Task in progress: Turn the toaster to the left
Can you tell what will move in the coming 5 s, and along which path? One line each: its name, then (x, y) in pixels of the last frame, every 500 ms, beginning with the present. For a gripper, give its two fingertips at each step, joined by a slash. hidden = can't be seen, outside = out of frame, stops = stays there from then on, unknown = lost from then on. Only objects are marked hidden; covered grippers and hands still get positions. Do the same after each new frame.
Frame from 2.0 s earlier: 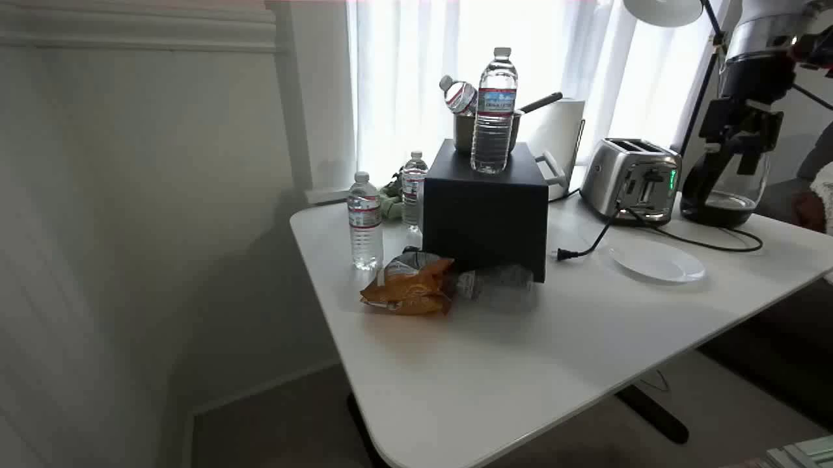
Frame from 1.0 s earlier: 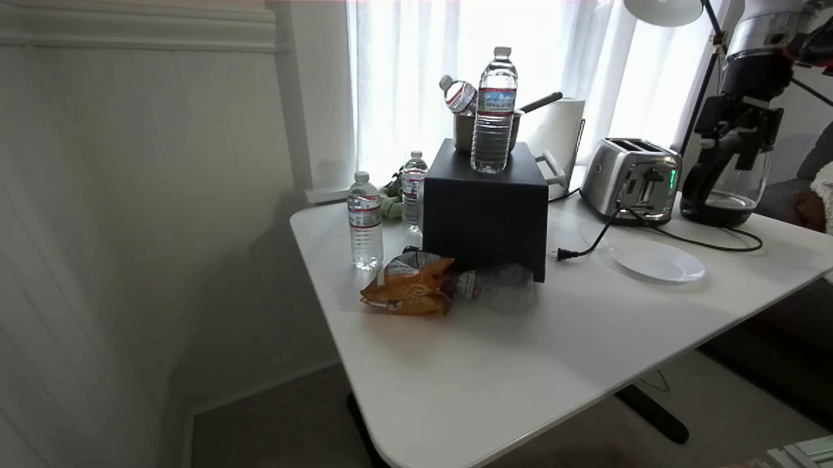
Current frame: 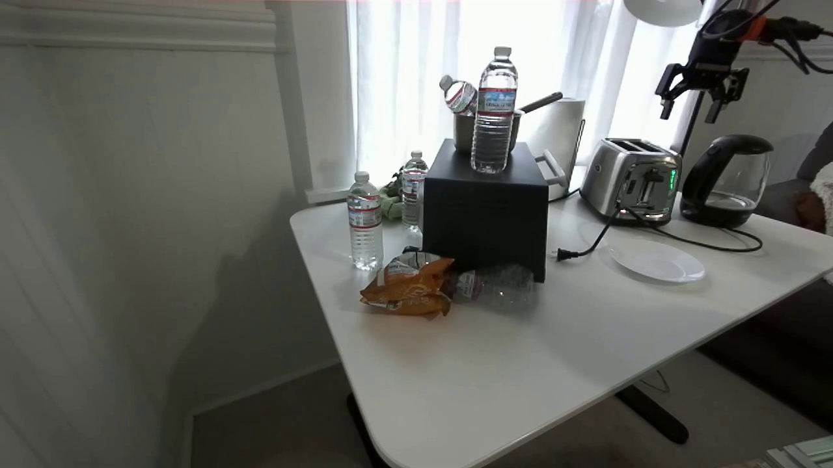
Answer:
gripper: (709, 123)/(667, 121) (676, 126)/(638, 126) (650, 139)/(614, 138) (637, 147)/(603, 146) (626, 157)/(608, 156) (625, 157)/(610, 157) (626, 157)/(610, 156) (631, 152)/(614, 151) (629, 139)/(613, 136) (619, 137)/(605, 134) (613, 139)/(600, 135)

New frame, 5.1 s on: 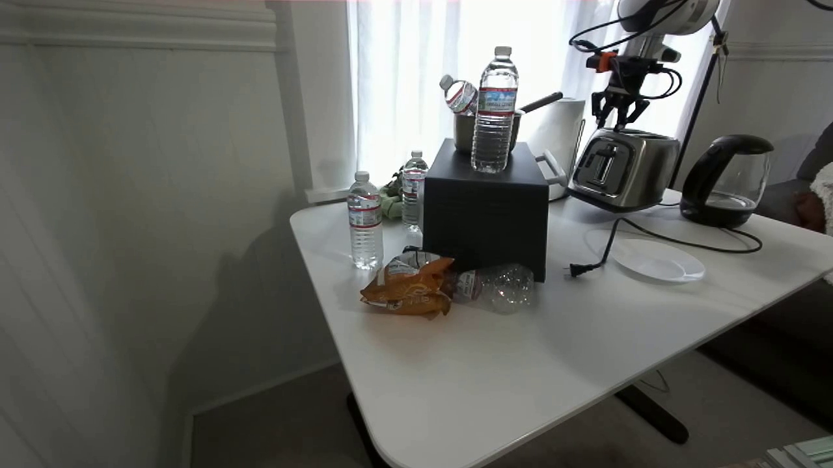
silver toaster: (625, 170) (625, 177) (625, 183) (617, 180) (606, 179) (604, 183) stops
gripper: (613, 139)/(600, 135) (612, 148)/(599, 145) (610, 154)/(598, 151) (601, 149)/(589, 146) (588, 149)/(577, 147) (584, 153)/(572, 151) (594, 127)/(568, 124) (596, 105)/(559, 106) (601, 100)/(561, 106) (608, 93)/(572, 103) (615, 93)/(581, 92)

